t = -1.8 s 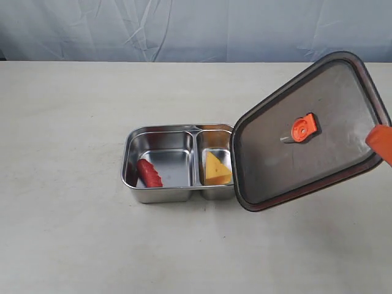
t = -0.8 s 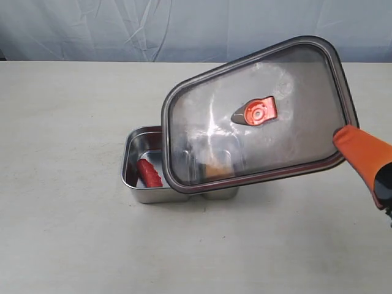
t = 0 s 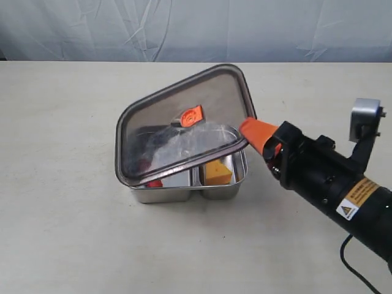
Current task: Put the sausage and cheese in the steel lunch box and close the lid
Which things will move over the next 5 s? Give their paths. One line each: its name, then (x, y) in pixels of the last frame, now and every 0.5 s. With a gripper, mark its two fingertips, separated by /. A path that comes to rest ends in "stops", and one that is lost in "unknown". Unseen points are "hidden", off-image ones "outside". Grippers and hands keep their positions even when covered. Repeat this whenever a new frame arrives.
tinted lid with orange valve: (187, 127) (182, 120) (179, 120) (180, 140) (180, 145) (183, 151) (185, 153) stops
robot's right gripper: (245, 125)/(249, 130) (242, 121)/(246, 128) (230, 115)/(233, 121) (232, 134)/(237, 140) (236, 151)/(241, 158) (236, 162)/(242, 168) (238, 172)/(245, 177) (239, 178)/(246, 184) (239, 178)/(246, 184) (234, 176)/(250, 189) (234, 190)/(259, 207)

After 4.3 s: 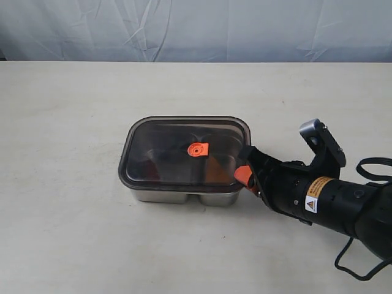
robot's left gripper: outside outside outside outside outside outside (62, 104)/(73, 117) (106, 85)/(106, 86) (168, 120)/(168, 120) (169, 139)/(170, 139) (173, 132)/(173, 132)
robot's right gripper: (239, 178)/(246, 184) (236, 188)/(260, 205) (235, 173)/(259, 190) (250, 164)/(276, 180) (271, 152)/(271, 153) (267, 153)/(268, 153) (260, 121)/(260, 122) (230, 114)/(230, 114) (238, 116)/(239, 116) (233, 130)/(233, 130) (240, 106)/(240, 106)

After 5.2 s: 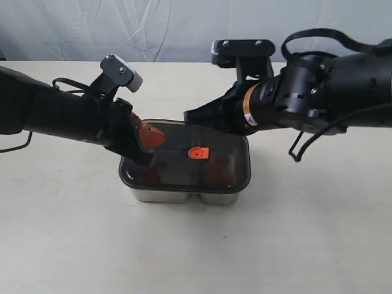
robot's left gripper: (167, 139)/(167, 140) (145, 159)/(145, 159) (144, 157)/(144, 157) (121, 98)/(121, 99) outside outside outside outside outside stops
robot's right gripper: (219, 119)/(220, 119) (209, 153)/(209, 153) (208, 142)/(209, 142) (247, 92)/(248, 92) (283, 171)/(283, 171) (294, 228)/(294, 228) (285, 231)/(286, 231) (282, 231)/(283, 231) (279, 232)/(279, 232) (290, 213)/(291, 213) outside

